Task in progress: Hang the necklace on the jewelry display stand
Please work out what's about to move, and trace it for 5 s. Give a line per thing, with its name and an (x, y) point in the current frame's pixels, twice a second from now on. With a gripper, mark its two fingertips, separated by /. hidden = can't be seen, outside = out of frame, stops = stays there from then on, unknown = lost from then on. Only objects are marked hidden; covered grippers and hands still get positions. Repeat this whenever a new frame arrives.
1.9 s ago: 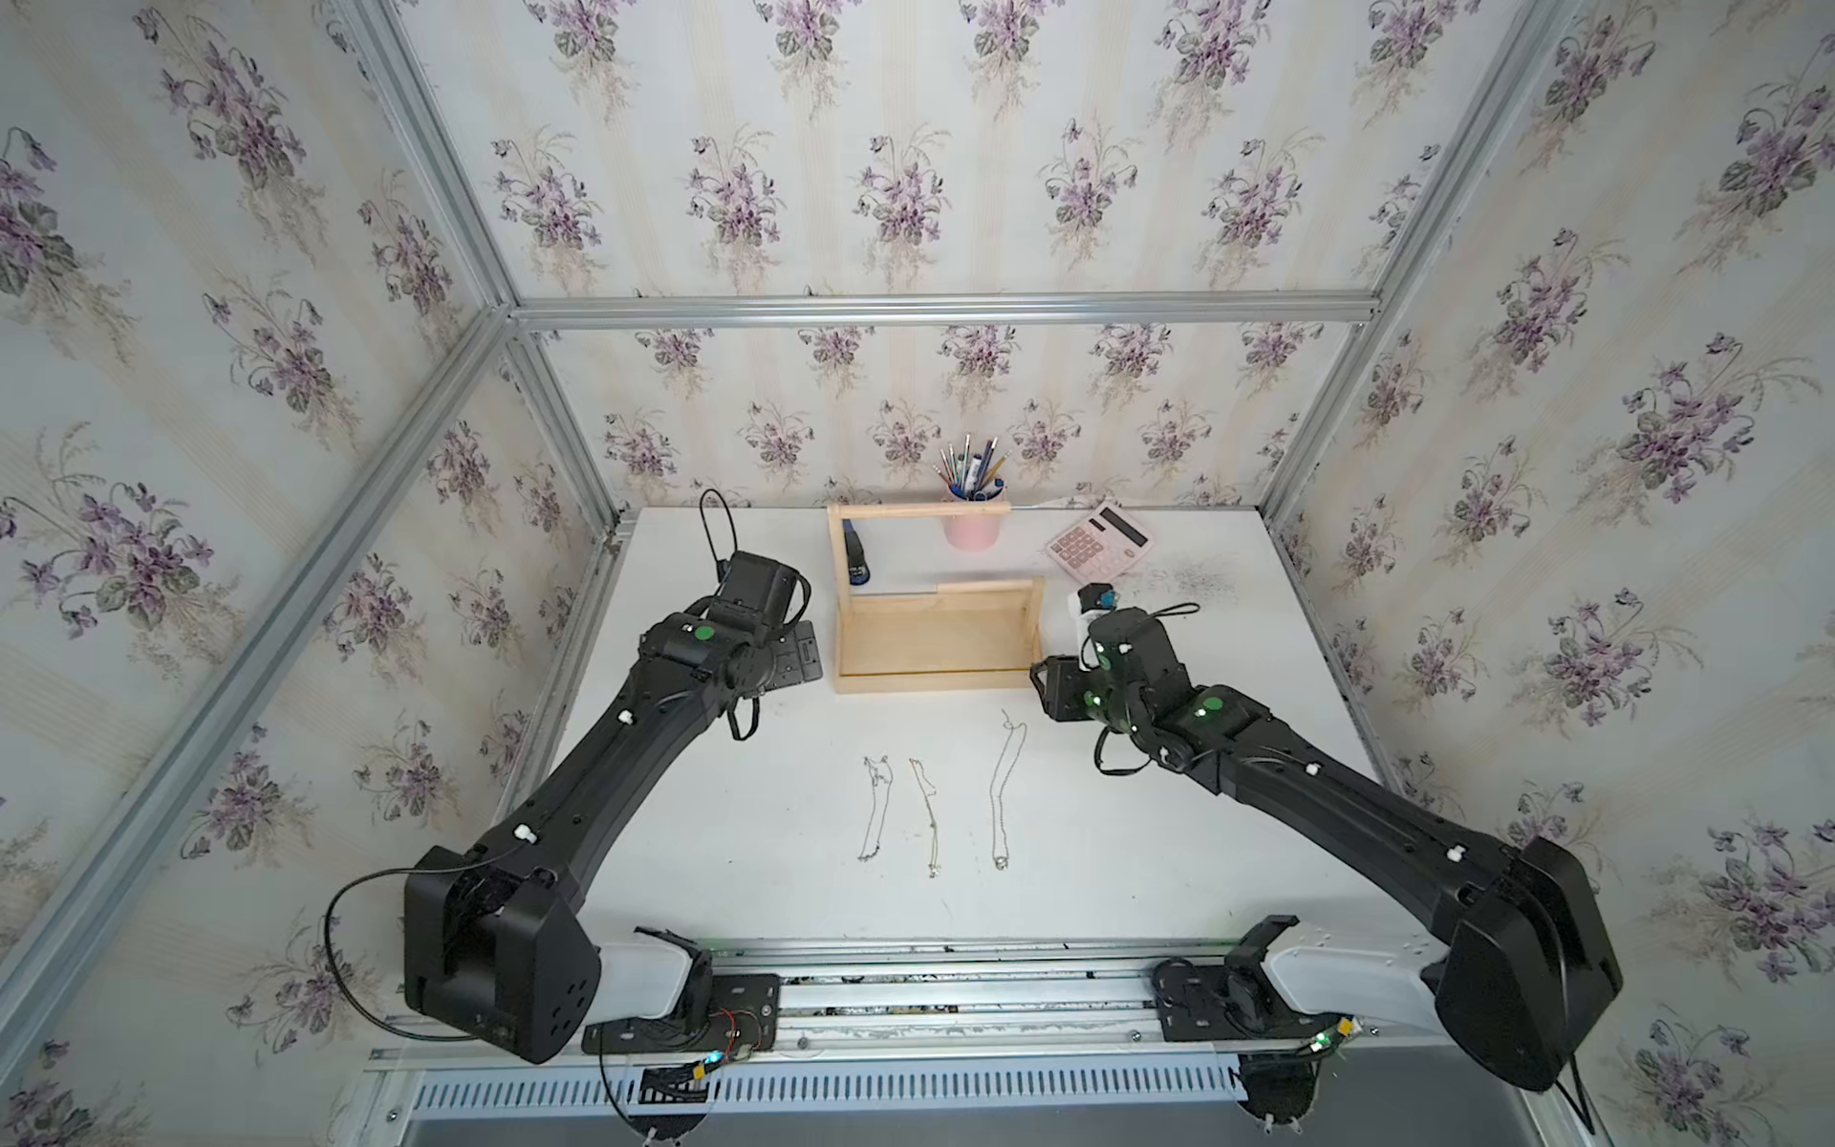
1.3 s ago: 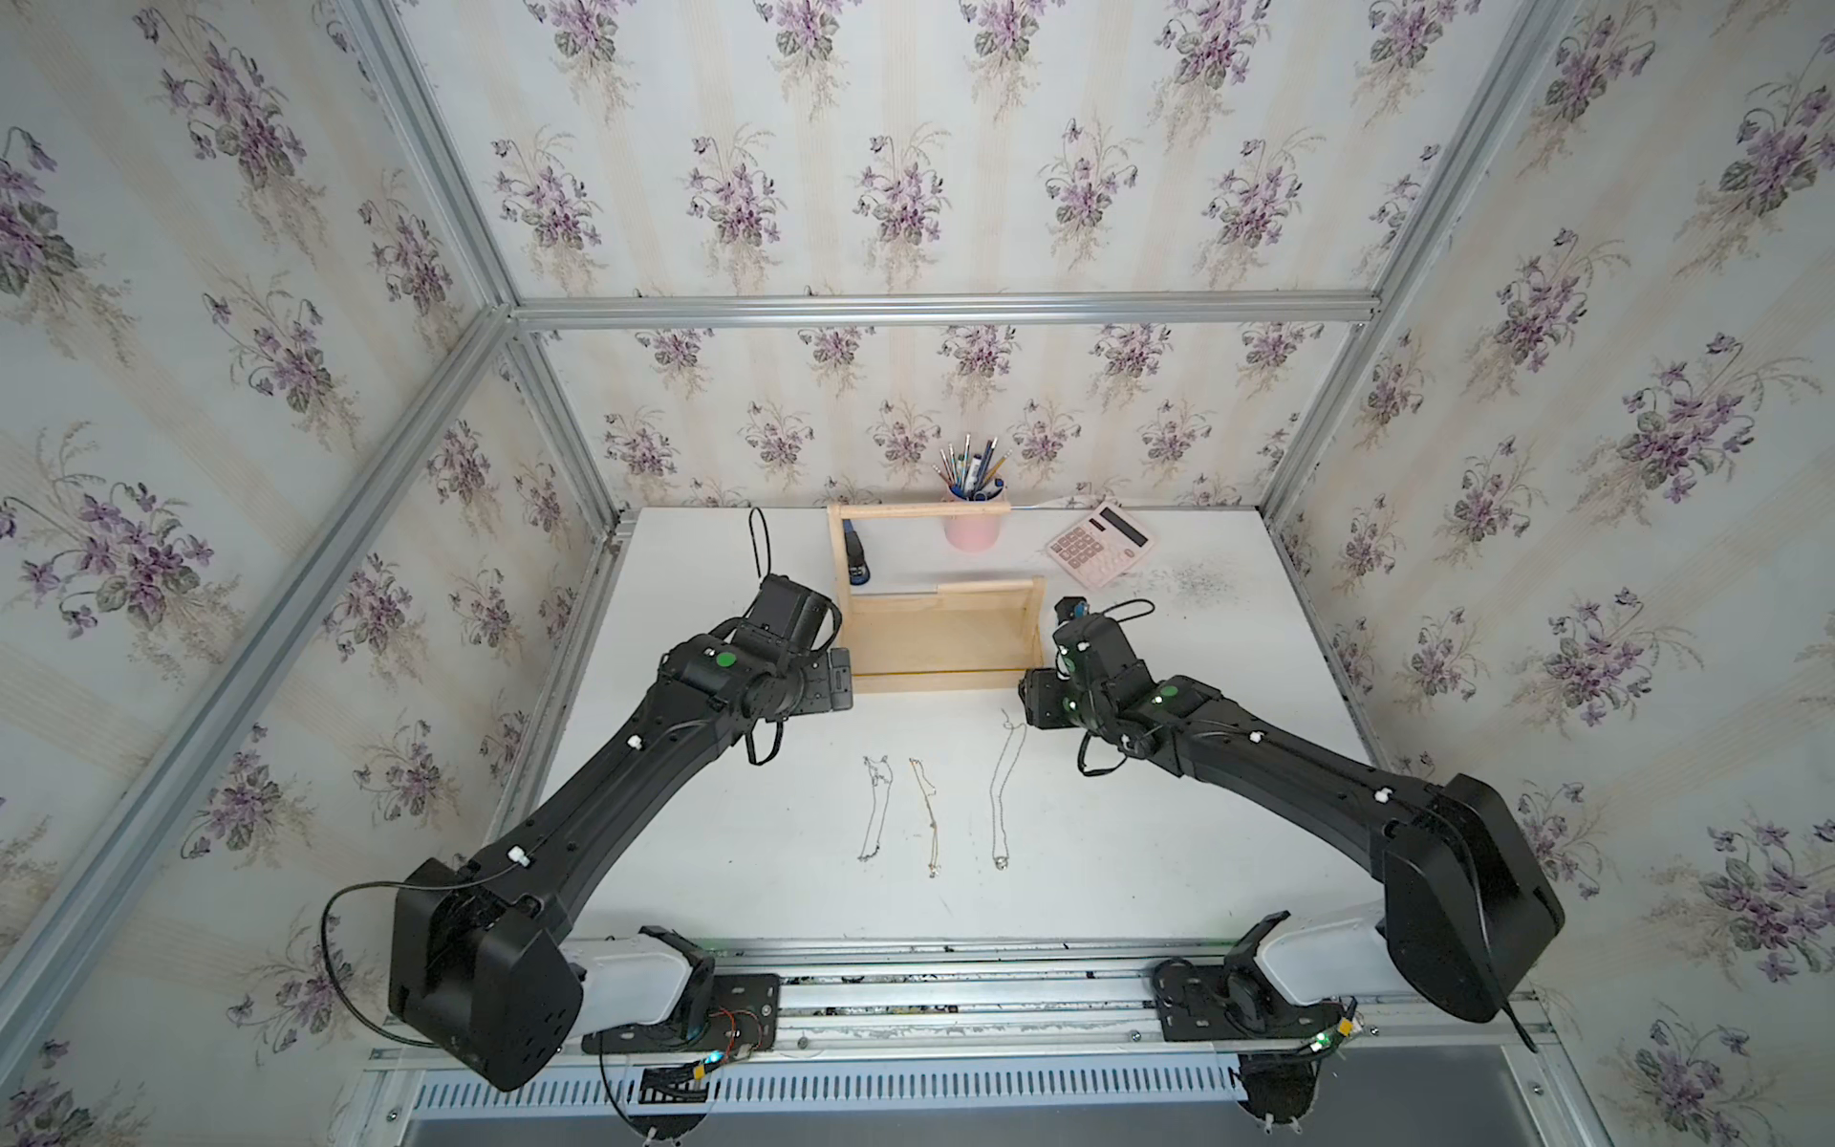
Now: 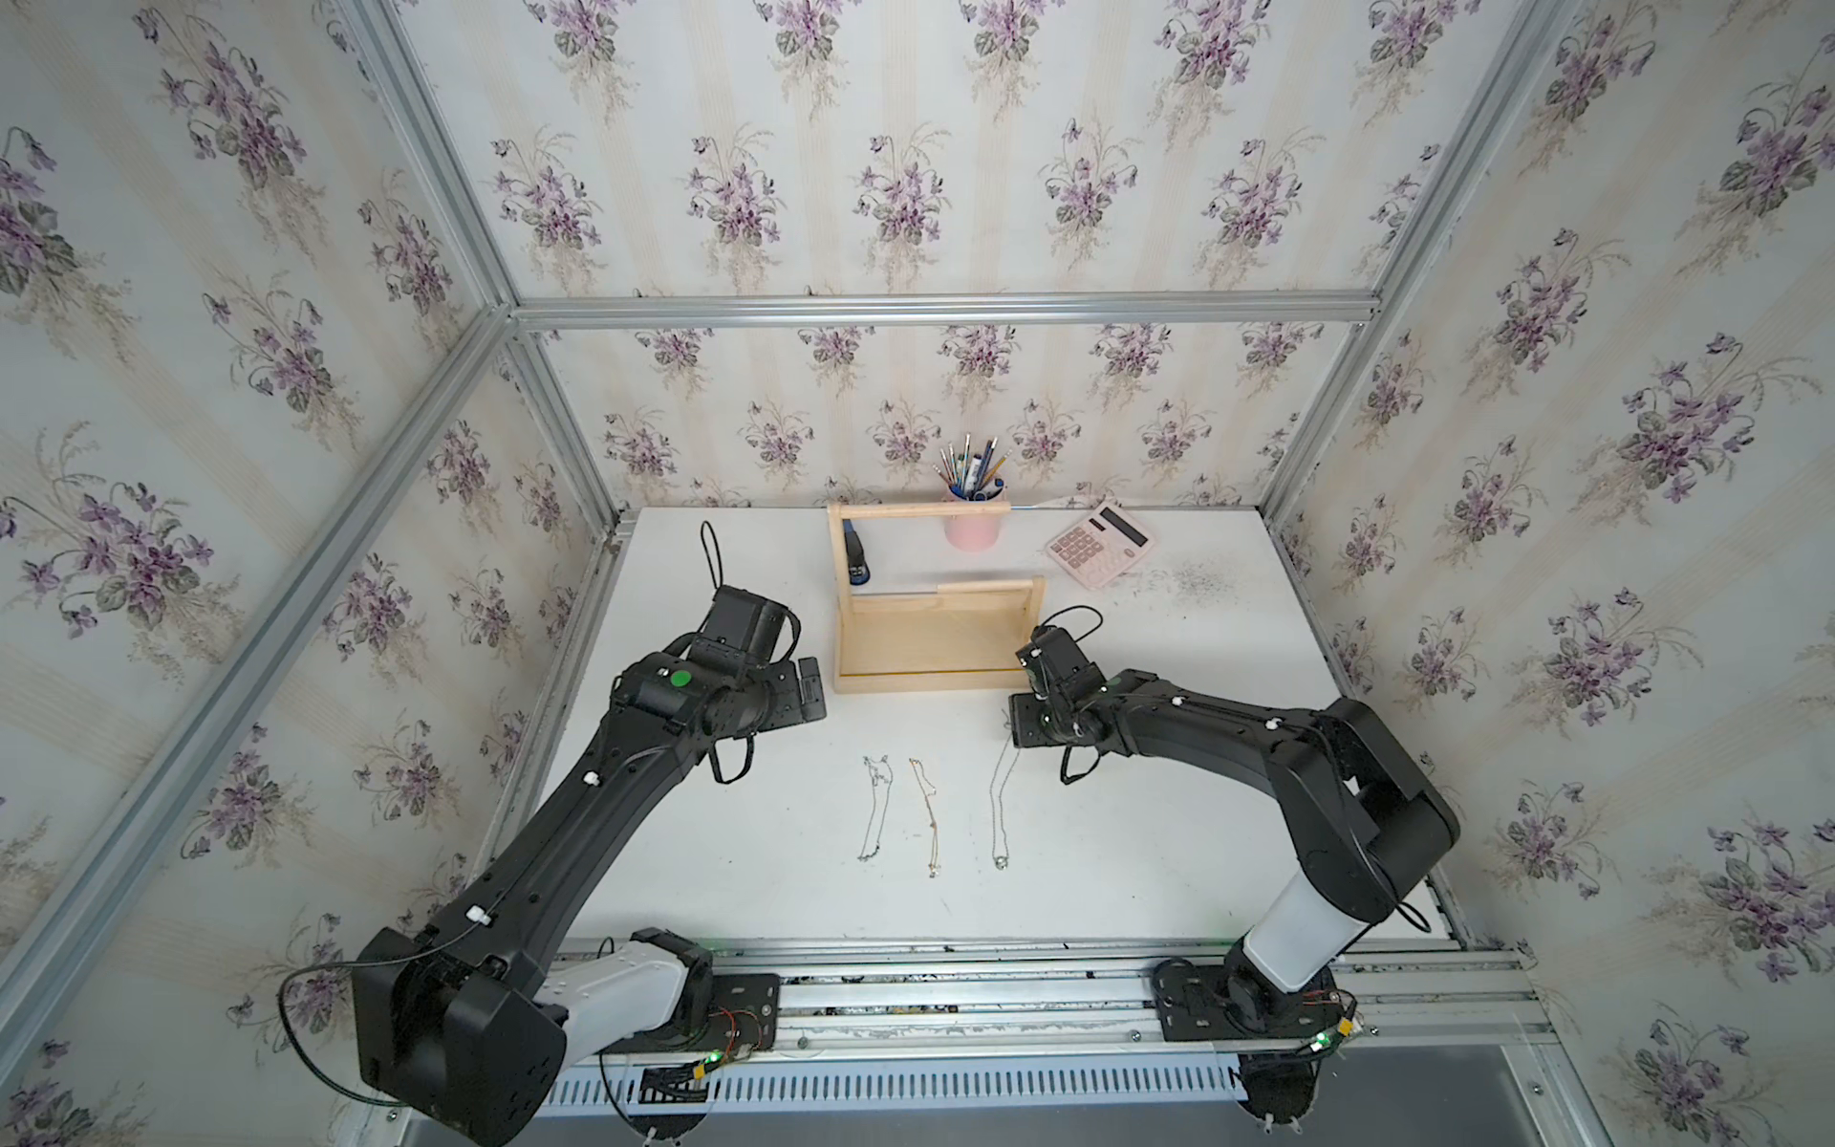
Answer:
robot's right gripper: (1014, 722)/(1055, 718) (1015, 727)/(1045, 724) (1017, 721)/(1034, 718) (1003, 725)/(1021, 721) (1004, 723)/(1005, 723) (1002, 715)/(1003, 715) (1004, 734)/(1021, 729) (995, 725)/(1012, 721) (999, 722)/(1000, 721) (1006, 714)/(1007, 714) (1002, 702)/(1007, 700)

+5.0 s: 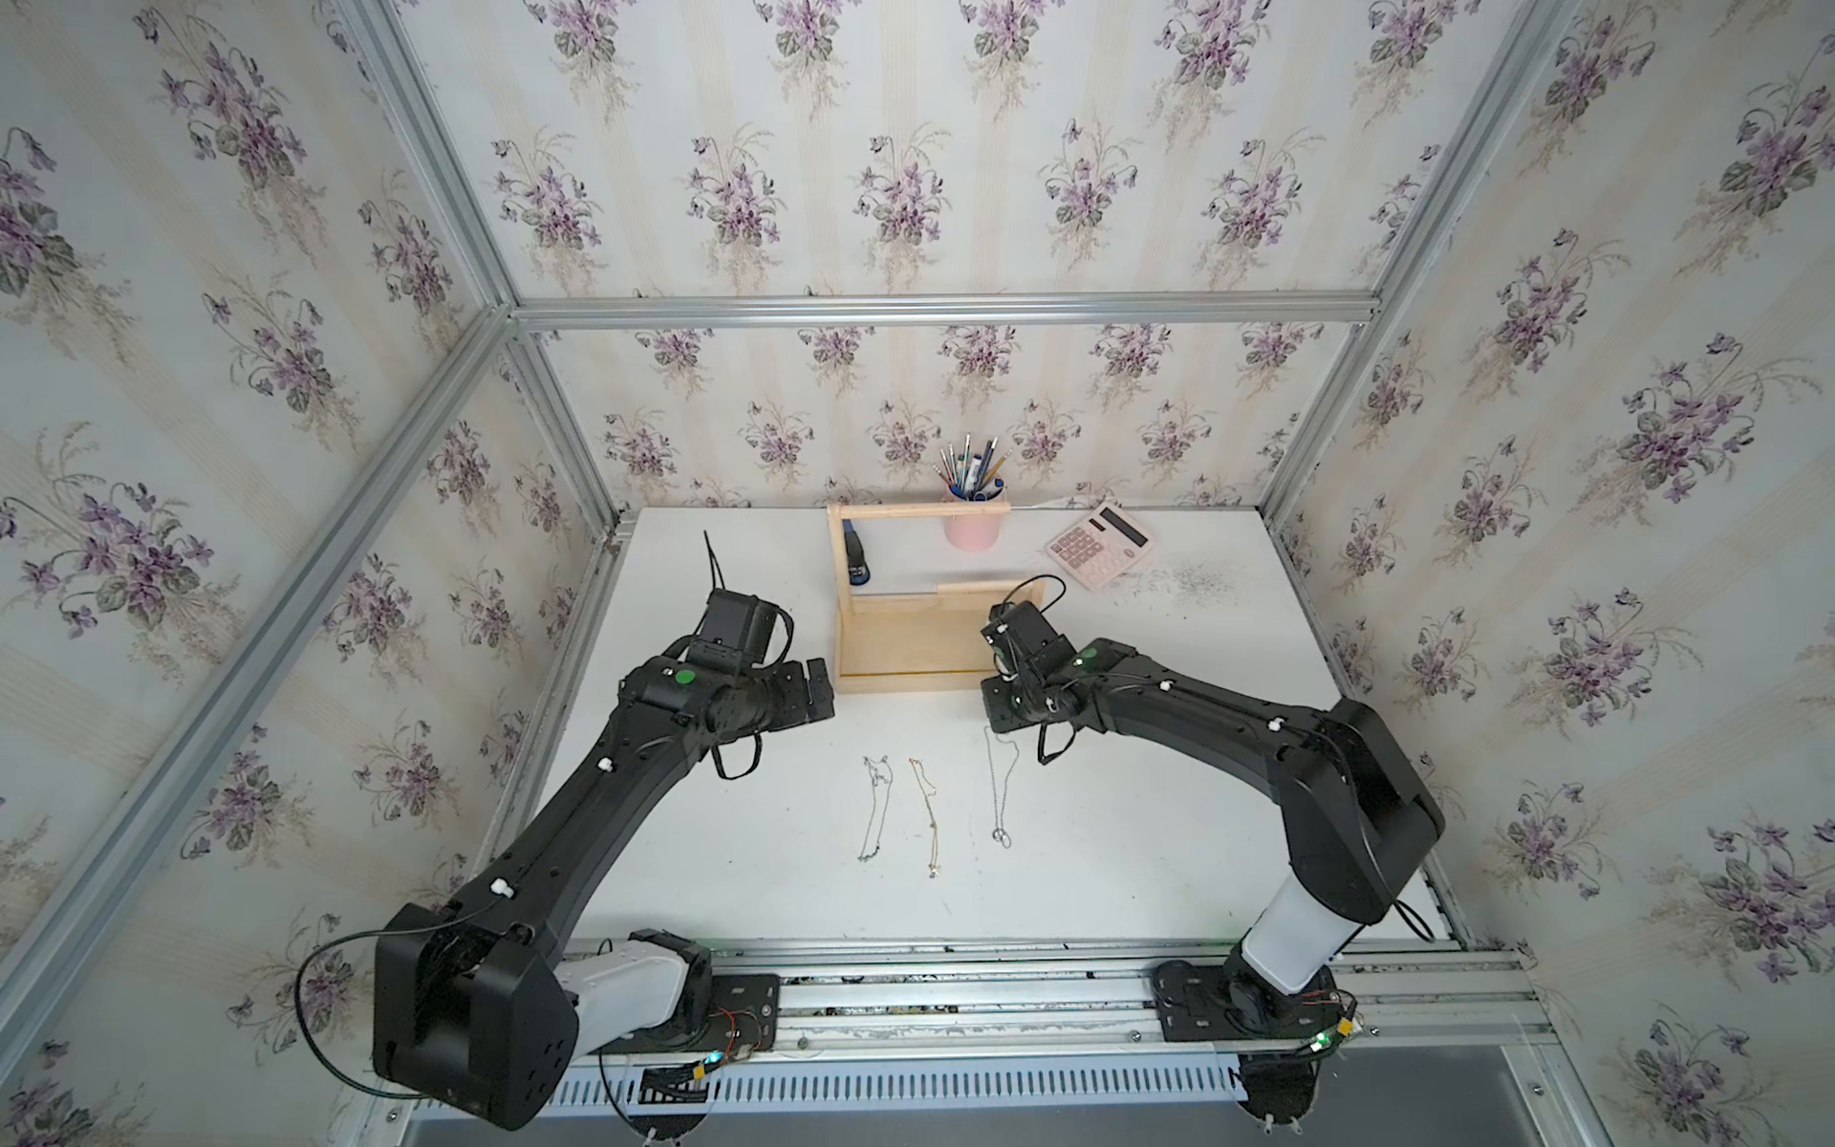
silver pendant necklace: (1001, 783) (1001, 786) (1001, 786) (1001, 786) (996, 772) (971, 709) (958, 681) (945, 659) (947, 659) (946, 680) (943, 664)
robot's left gripper: (760, 713)/(829, 696) (758, 712)/(828, 696) (756, 713)/(827, 697) (755, 713)/(826, 697) (765, 713)/(829, 699) (823, 677)/(869, 675) (843, 629)/(891, 634) (890, 613)/(936, 629) (901, 603)/(945, 620) (912, 603)/(955, 624) (928, 601)/(952, 612)
robot's right gripper: (1002, 702)/(1007, 700) (995, 728)/(1020, 720) (995, 725)/(1009, 721) (1004, 728)/(1004, 728) (996, 697)/(997, 697) (974, 636)/(974, 635) (963, 598)/(963, 598) (951, 599)/(951, 599) stops

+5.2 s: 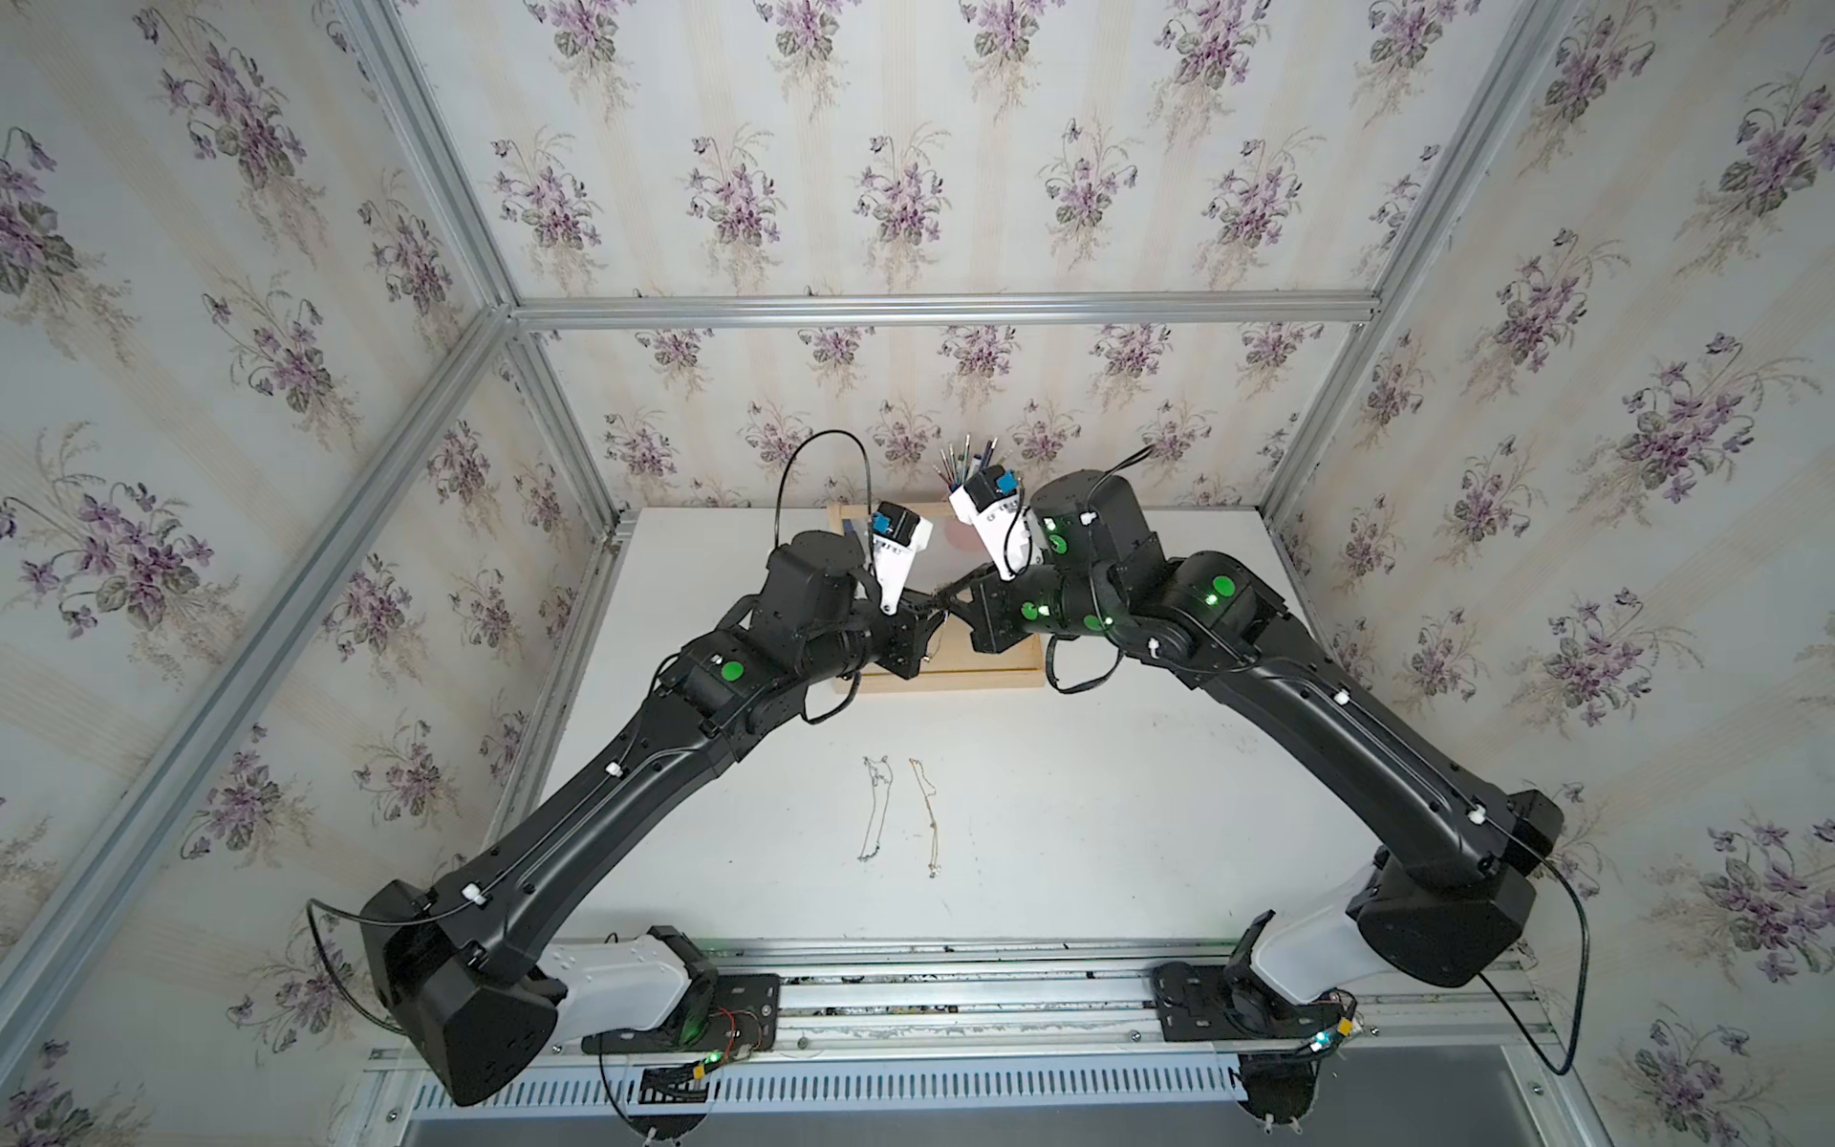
silver pendant necklace: (943, 639) (933, 643) (930, 641) (926, 642) (944, 658) (946, 633) (946, 627) (944, 623) (947, 607) (961, 569) (978, 536)
robot's left gripper: (936, 602)/(947, 607) (940, 589)/(941, 590) (933, 588)/(934, 589) (935, 579)/(937, 580) (944, 577)/(945, 577) (948, 578)/(949, 579) (953, 578)/(954, 578) (956, 576)/(957, 576) (967, 558)/(968, 559) (970, 504)/(971, 505) (992, 483)/(993, 483)
robot's right gripper: (941, 600)/(941, 599) (935, 602)/(945, 598) (931, 598)/(948, 591) (933, 615)/(949, 608) (938, 611)/(954, 604) (942, 588)/(950, 584) (938, 578)/(955, 571) (934, 580)/(948, 574) (944, 544)/(945, 543) (951, 496)/(952, 496) (976, 475)/(976, 475)

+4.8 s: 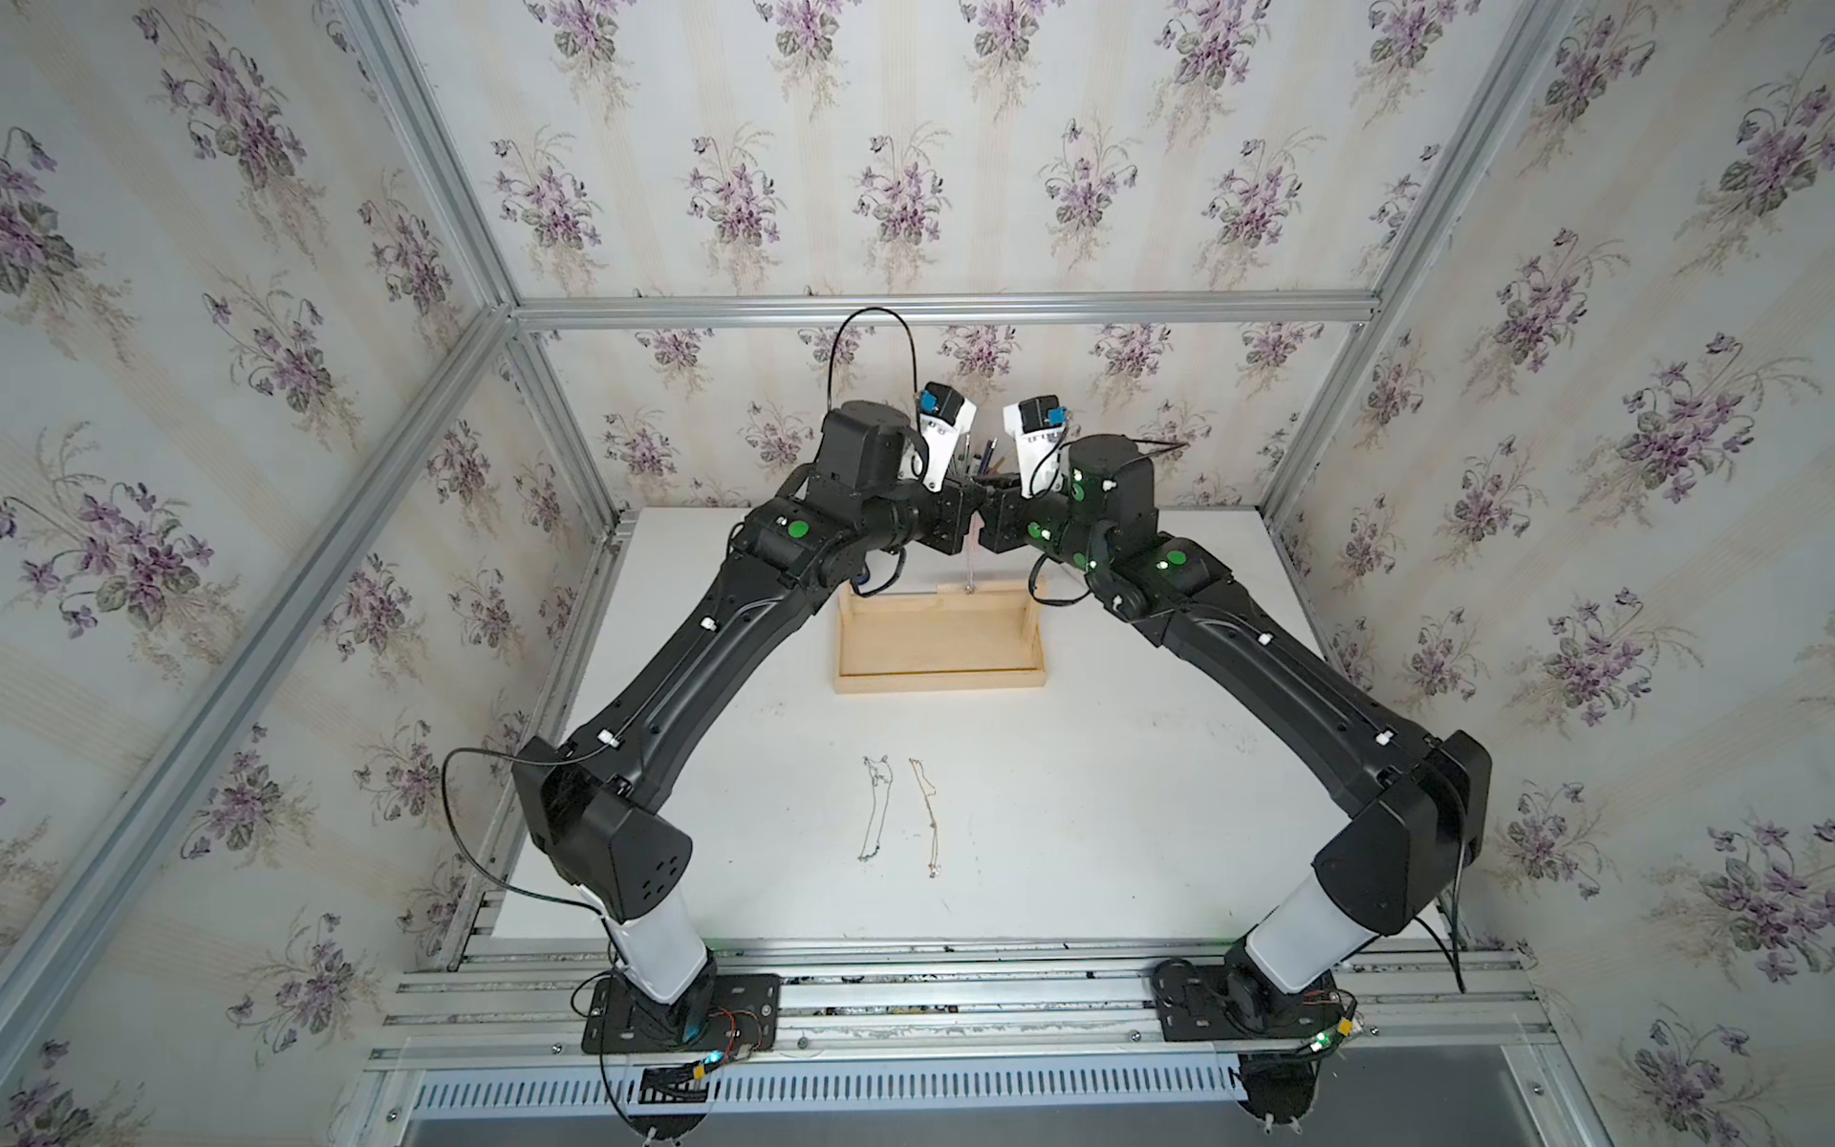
silver pendant necklace: (972, 545) (986, 522) (1009, 522) (1016, 515) (1004, 513) (996, 518) (979, 516) (950, 520) (922, 539) (904, 539) (886, 539)
robot's left gripper: (979, 493)/(981, 494) (1006, 473)/(1007, 474) (1012, 462)/(1013, 462) (1019, 460)/(1020, 460) (1015, 461)/(1016, 461) (1005, 457)/(1006, 457) (991, 472)/(992, 472) (959, 475)/(960, 475) (920, 474)/(921, 475) (903, 478)/(903, 478) (875, 489)/(876, 489)
robot's right gripper: (963, 486)/(964, 485) (995, 465)/(996, 465) (1012, 456)/(1013, 456) (1023, 459)/(1023, 459) (1013, 458)/(1013, 457) (1000, 456)/(1000, 456) (986, 466)/(986, 466) (947, 472)/(948, 471) (921, 488)/(925, 486) stops

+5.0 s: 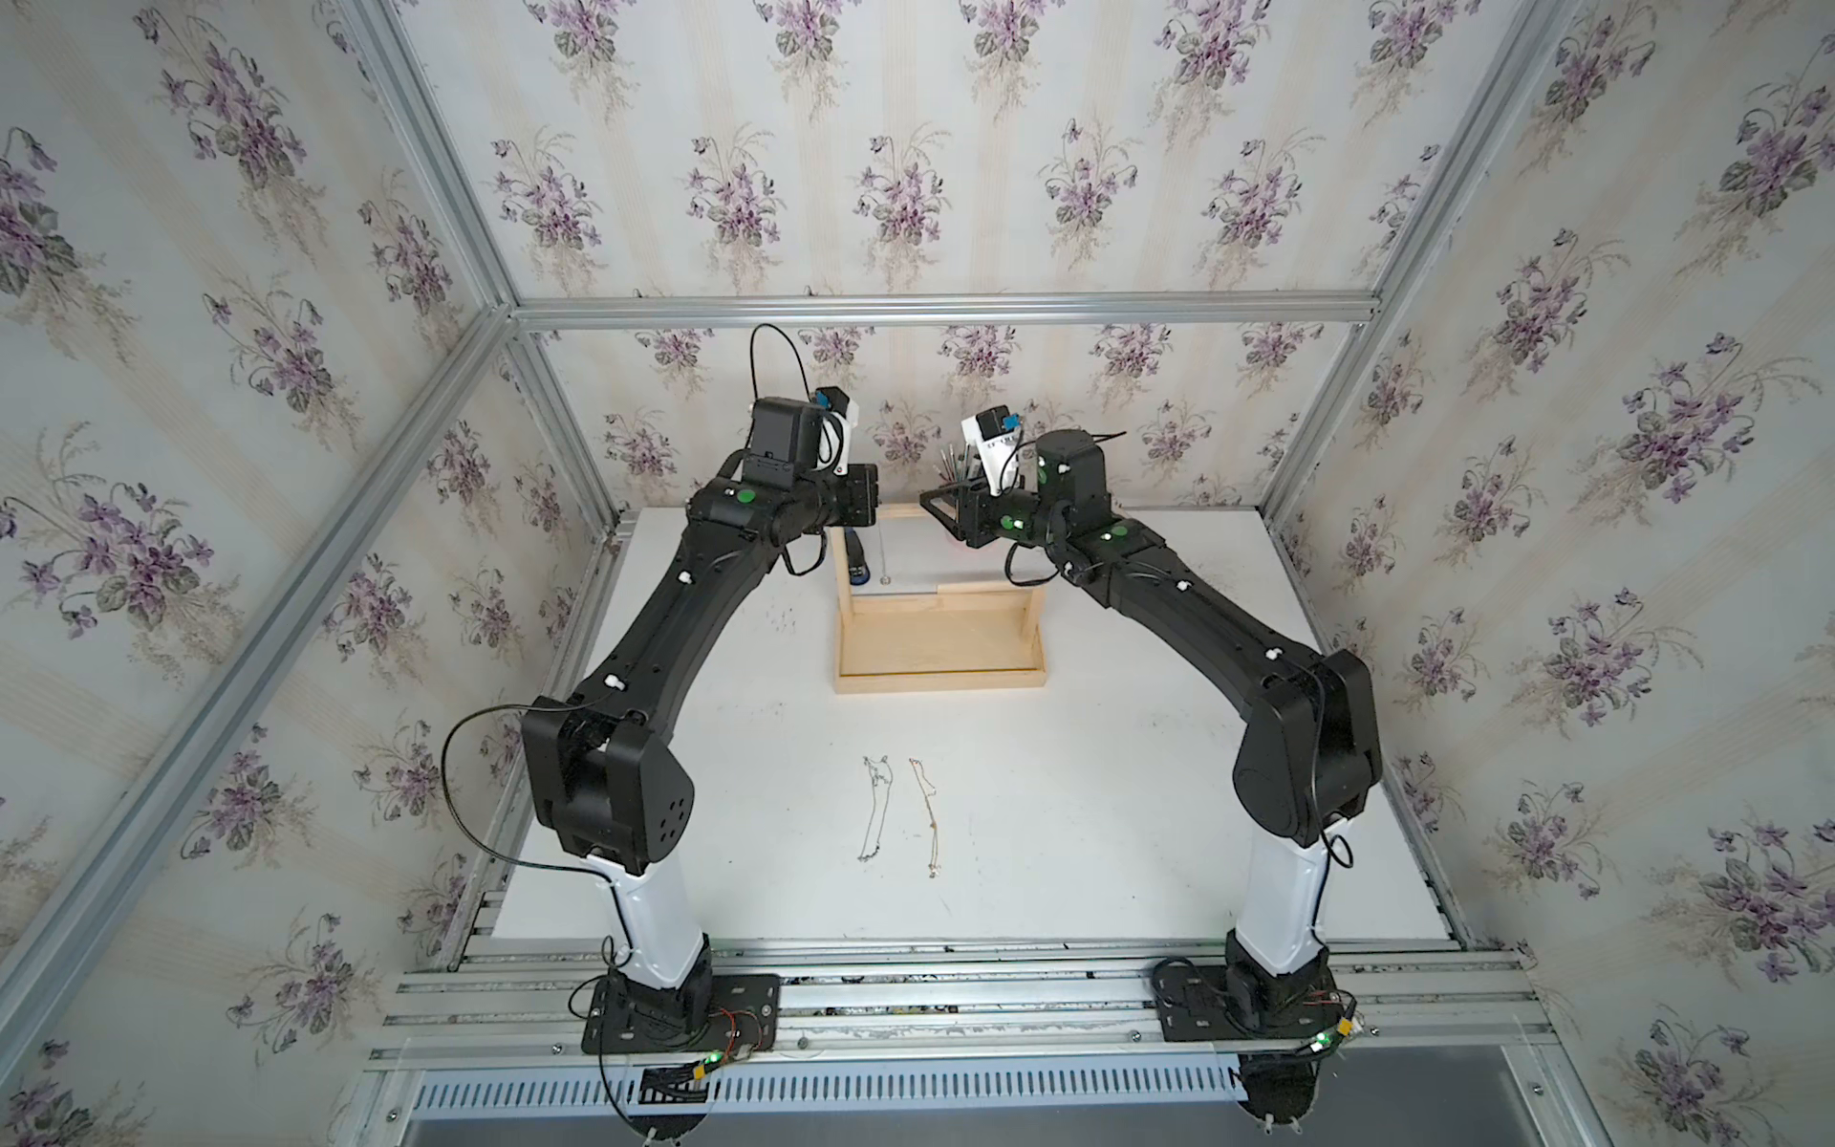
robot's left gripper: (875, 489)/(876, 489) (871, 492)/(872, 492) (862, 505)/(866, 505) (851, 513)/(870, 513) (803, 526)/(869, 525) (765, 644)/(828, 638) (776, 701)/(815, 696) stops
robot's right gripper: (922, 498)/(938, 492) (929, 500)/(945, 494) (936, 504)/(954, 497) (944, 507)/(961, 501) (940, 539)/(960, 532) (962, 705)/(990, 693) (937, 789)/(956, 779) (919, 793)/(939, 783) (926, 776)/(945, 768) (915, 763)/(933, 754) (915, 764)/(930, 756)

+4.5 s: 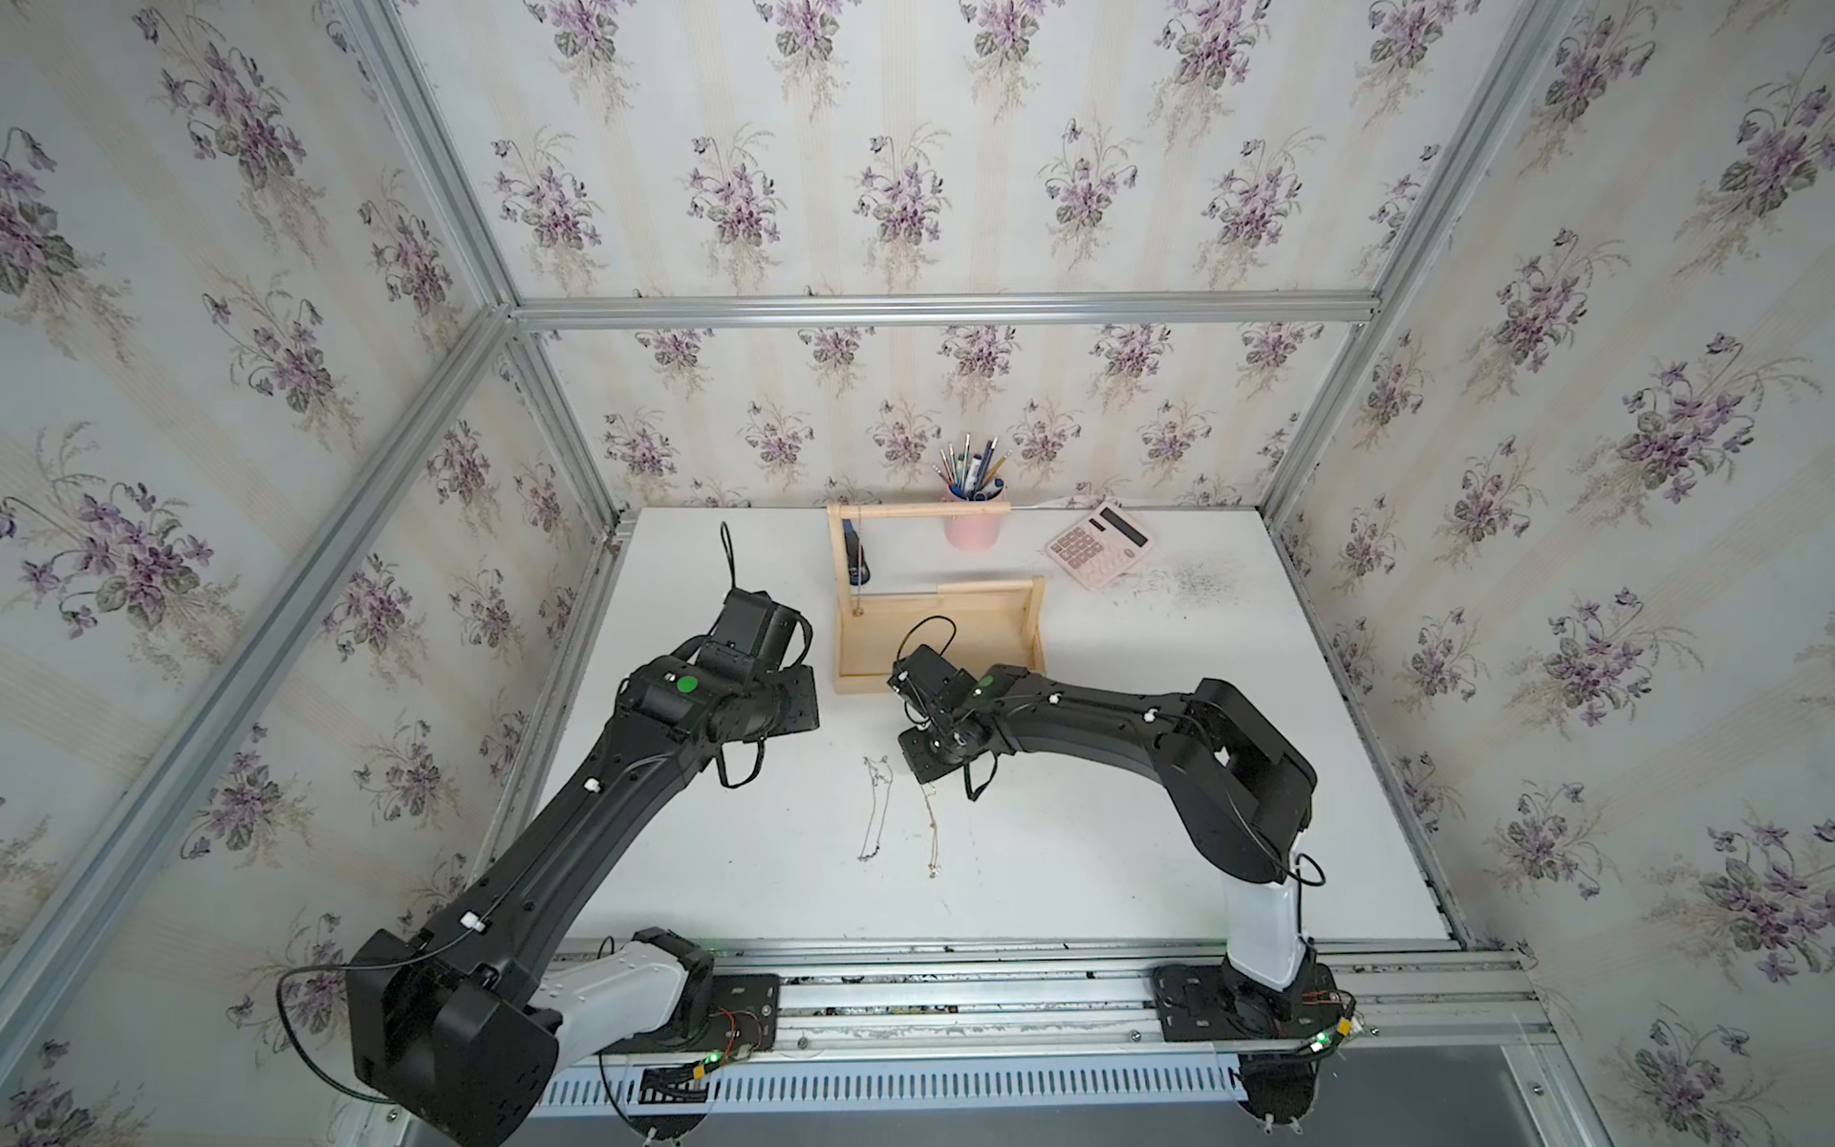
gold chain necklace: (926, 812) (926, 812) (926, 812) (925, 811) (922, 809) (918, 789) (914, 746) (912, 713) (911, 696) (909, 692) (915, 712)
robot's left gripper: (773, 707)/(813, 701) (772, 707)/(813, 701) (771, 707)/(812, 701) (769, 708)/(813, 701) (766, 710)/(808, 703) (787, 714)/(820, 709) (842, 689)/(870, 690) (880, 671)/(907, 678) (886, 663)/(913, 671) stops
robot's right gripper: (915, 763)/(933, 754) (915, 764)/(930, 756) (912, 762)/(924, 755) (914, 759)/(914, 759) (906, 732)/(907, 731) (910, 710)/(911, 709) (913, 675)/(913, 675) (909, 656)/(909, 656) stops

